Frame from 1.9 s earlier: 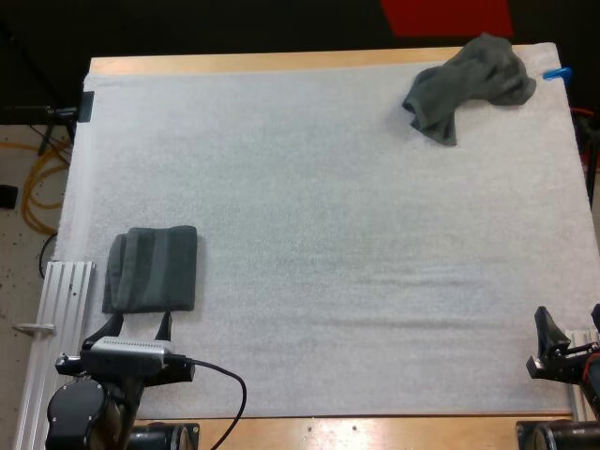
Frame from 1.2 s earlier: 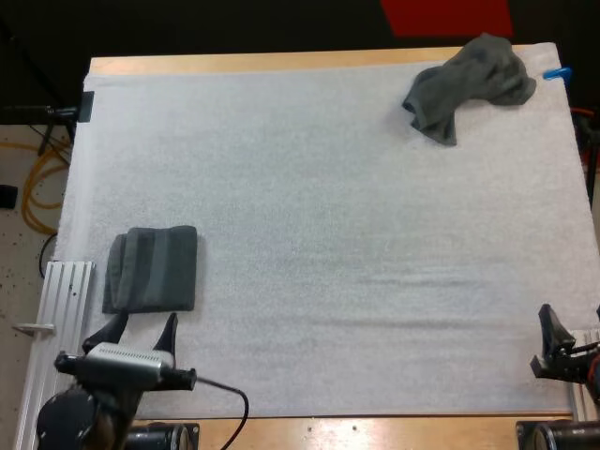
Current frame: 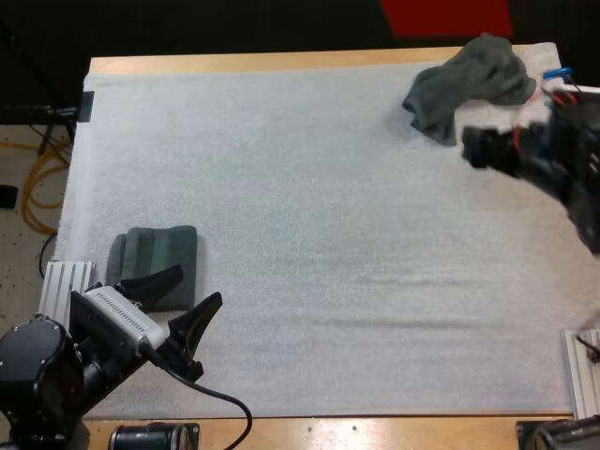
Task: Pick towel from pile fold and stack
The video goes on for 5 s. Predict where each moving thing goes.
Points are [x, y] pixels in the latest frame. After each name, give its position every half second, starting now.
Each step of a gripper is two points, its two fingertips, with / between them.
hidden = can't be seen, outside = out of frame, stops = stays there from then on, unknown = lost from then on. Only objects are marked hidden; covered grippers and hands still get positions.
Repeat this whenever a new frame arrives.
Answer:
dark grey towel: [468, 84] [468, 84] [466, 83] [455, 74] [444, 66] [453, 152] [285, 219] [358, 261] [374, 242] [386, 228] [386, 228]
robot's left gripper: [182, 276]/[215, 299] [185, 285]/[218, 306] [189, 293]/[221, 314] [194, 298]/[224, 319] [189, 295]/[220, 315] [189, 295]/[220, 314] [189, 295]/[220, 314] [188, 295]/[220, 314] [190, 301]/[221, 318] stops
robot's right gripper: [469, 133]/[518, 120] [445, 95]/[487, 98] [426, 92]/[460, 102] [447, 89]/[448, 89] [456, 28]/[456, 28] [439, 91]/[439, 90] [327, 183]/[327, 182] [405, 225]/[405, 225] [440, 176]/[464, 166] [456, 183]/[490, 170] [446, 217]/[477, 209]

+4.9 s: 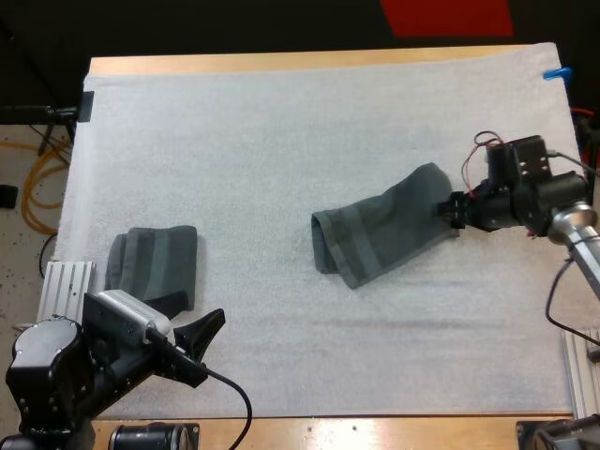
dark grey towel: [386, 228] [386, 228] [400, 249] [414, 274] [424, 314] [426, 334] [429, 341] stops
robot's left gripper: [187, 301]/[219, 314] [187, 301]/[219, 314] [187, 301]/[219, 314] [187, 301]/[219, 314] [187, 299]/[218, 313] [187, 299]/[218, 313] [187, 299]/[218, 313] [187, 299]/[218, 313] [187, 299]/[218, 313] [186, 299]/[218, 313] [193, 283]/[224, 290]
robot's right gripper: [449, 215]/[481, 205] [441, 222]/[470, 219] [446, 243]/[447, 243] [469, 308]/[469, 308] [475, 366]/[475, 366] [472, 372]/[485, 365] [461, 287]/[510, 261] [458, 268]/[502, 249] [464, 270]/[491, 260] [465, 271]/[485, 263] [477, 271]/[478, 270]

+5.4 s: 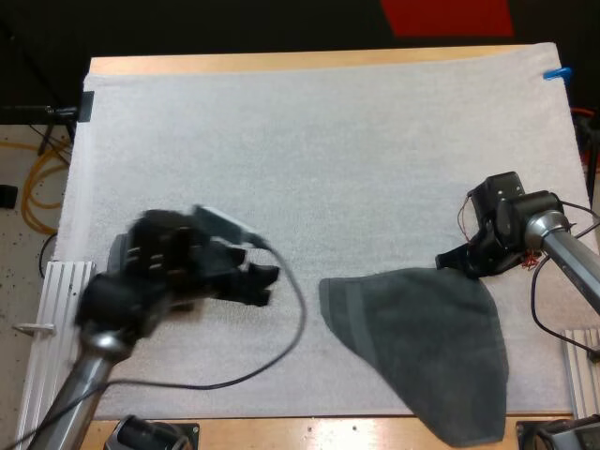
dark grey towel: [429, 341] [429, 341] [429, 341] [421, 324] [398, 267] [367, 210] [361, 295] [341, 262] [341, 254] stops
robot's left gripper: [253, 255]/[284, 266] [332, 267]/[363, 284] [326, 281]/[356, 296] [346, 294]/[347, 294] [325, 183]/[327, 184] [282, 205]/[283, 205] [297, 219]/[298, 220] [290, 182]/[291, 182] [296, 172]/[297, 172] [279, 150]/[296, 157] [244, 102]/[278, 115]
robot's right gripper: [477, 270]/[478, 269] [477, 270]/[478, 269] [477, 270]/[478, 269] [477, 270]/[478, 269] [465, 192]/[466, 191] [446, 197]/[448, 196] [429, 227]/[430, 227] [408, 181]/[409, 180] [415, 174]/[416, 174] [408, 176]/[426, 165] [422, 146]/[461, 124]

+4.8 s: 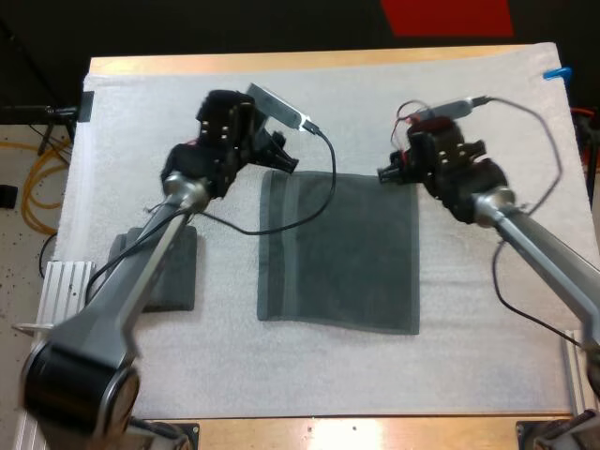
robot's left gripper: [262, 111]/[292, 124] [207, 134]/[246, 145] [175, 235]/[214, 244] [184, 304]/[219, 308] [200, 316]/[232, 319] [201, 314]/[233, 317] [211, 313]/[242, 316] [251, 304]/[277, 301] [262, 314]/[288, 308] [277, 308]/[290, 304] [287, 326]/[288, 326]
robot's right gripper: [411, 154]/[447, 133] [448, 173]/[493, 152] [478, 264]/[524, 248] [457, 324]/[495, 316] [417, 324]/[449, 324] [395, 318]/[421, 322] [412, 322]/[413, 322] [413, 323]/[413, 323] [412, 323]/[413, 323] [412, 323]/[413, 323] [418, 328]/[419, 328]

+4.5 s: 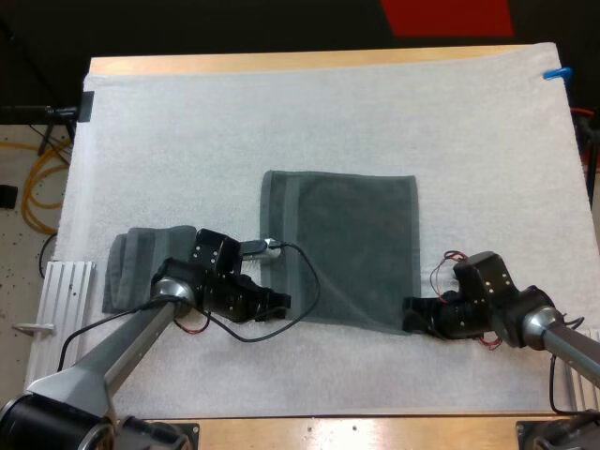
dark grey towel: [340, 251] [343, 257] [347, 262] [350, 268] [348, 262] [346, 257] stops
robot's left gripper: [277, 308]/[290, 304] [287, 326]/[288, 326] [293, 356]/[295, 356] [309, 295]/[311, 294] [296, 262]/[297, 261] [284, 258]/[285, 258] [281, 257]/[294, 253] [286, 210]/[306, 209] [245, 225]/[269, 230] [202, 305]/[237, 317] [200, 317]/[233, 330]
robot's right gripper: [412, 323]/[413, 323] [418, 328]/[419, 328] [436, 347]/[436, 347] [403, 292]/[404, 292] [401, 259]/[401, 259] [410, 248]/[411, 248] [402, 242]/[414, 247] [379, 204]/[412, 200] [396, 209]/[436, 195] [442, 253]/[490, 238] [452, 250]/[496, 240]

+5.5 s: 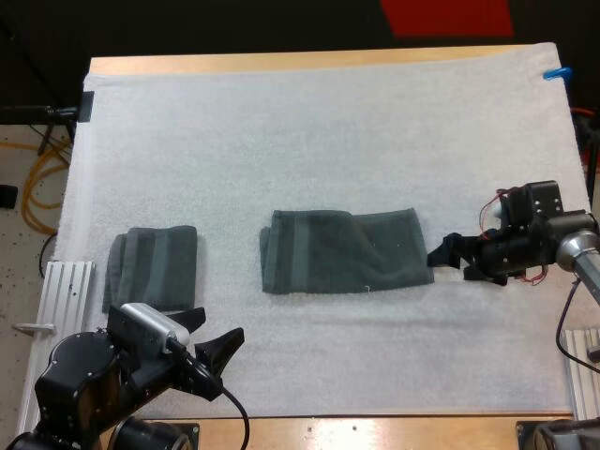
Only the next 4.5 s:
dark grey towel: [344, 252] [344, 252] [344, 252] [347, 252] [410, 249] [385, 254] [377, 255] [373, 256] stops
robot's right gripper: [436, 265]/[469, 266] [420, 251]/[448, 255] [393, 255]/[416, 258] [418, 261]/[420, 261] [486, 244]/[487, 244] [415, 250]/[417, 250] [365, 254]/[366, 254] [343, 257]/[366, 244] [331, 262]/[362, 244] [314, 294]/[342, 280]

